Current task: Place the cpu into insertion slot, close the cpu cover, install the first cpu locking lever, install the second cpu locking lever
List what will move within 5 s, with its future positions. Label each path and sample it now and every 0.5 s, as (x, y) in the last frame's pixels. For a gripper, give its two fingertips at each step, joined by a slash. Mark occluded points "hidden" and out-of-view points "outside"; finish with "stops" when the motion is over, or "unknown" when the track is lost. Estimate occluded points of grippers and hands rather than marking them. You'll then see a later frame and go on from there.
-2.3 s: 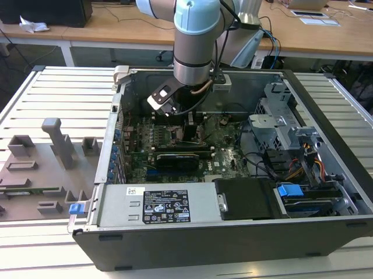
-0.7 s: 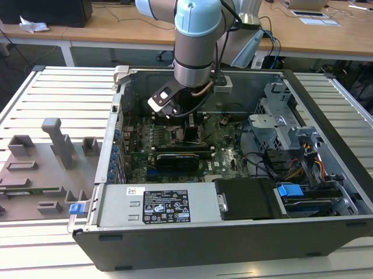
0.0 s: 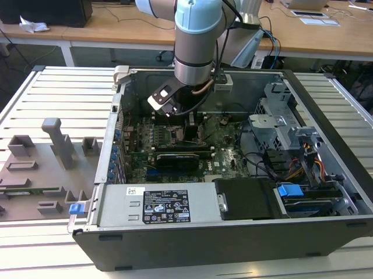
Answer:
gripper: (187, 142)/(186, 128) (188, 140)/(186, 126) (187, 137)/(186, 128) (187, 129)/(187, 128) (187, 126)/(187, 126) (187, 124)/(187, 123) (188, 119)/(188, 119) (188, 117)/(188, 117) (188, 117)/(188, 117) (189, 117)/(189, 117) (191, 117)/(191, 117)

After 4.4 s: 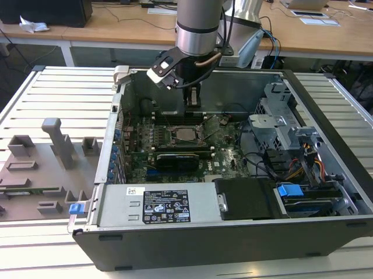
gripper: (189, 117)/(189, 117) (191, 117)/(191, 117) (193, 117)/(193, 117) (196, 117)/(196, 117) (201, 117)/(201, 117) (207, 117)/(207, 117) (215, 117)/(215, 117) (221, 117)/(221, 116) (224, 118)/(224, 118) stops

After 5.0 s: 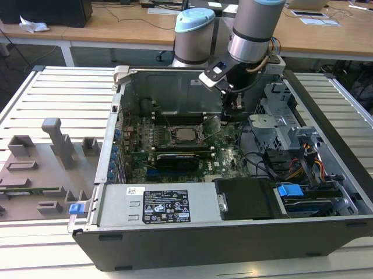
metal cpu locking lever: (206, 121) (205, 121) (204, 121) (202, 121) (200, 120) (199, 120) (197, 120) (195, 120) (194, 120) stops
gripper: (225, 119)/(225, 119) (225, 121)/(225, 121) (219, 122)/(219, 122) (213, 122)/(213, 122) (210, 122)/(210, 122) (207, 122)/(207, 122) (202, 122)/(202, 122) (198, 122)/(198, 122) (194, 123)/(194, 122) (190, 123)/(190, 123) (187, 123)/(187, 123)

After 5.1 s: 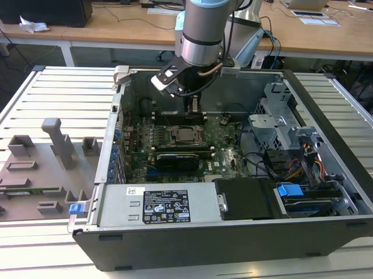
metal cpu locking lever: (191, 120) (189, 121) (189, 122) (187, 122) (186, 123) (185, 124) (185, 126) stops
gripper: (187, 123)/(187, 123) (184, 123)/(184, 123) (181, 124)/(181, 123) (177, 124)/(177, 124) (174, 125)/(174, 125) (172, 127)/(172, 127) (171, 130)/(171, 130) (171, 133)/(171, 133) (172, 133)/(172, 133) (175, 133)/(175, 133) (179, 133)/(179, 133)

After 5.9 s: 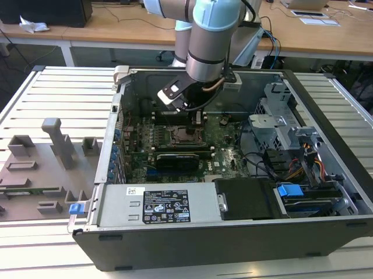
gripper: (190, 133)/(190, 132) (191, 126)/(191, 125) (192, 118)/(192, 118) (193, 111)/(193, 111) (193, 108)/(193, 108) stops

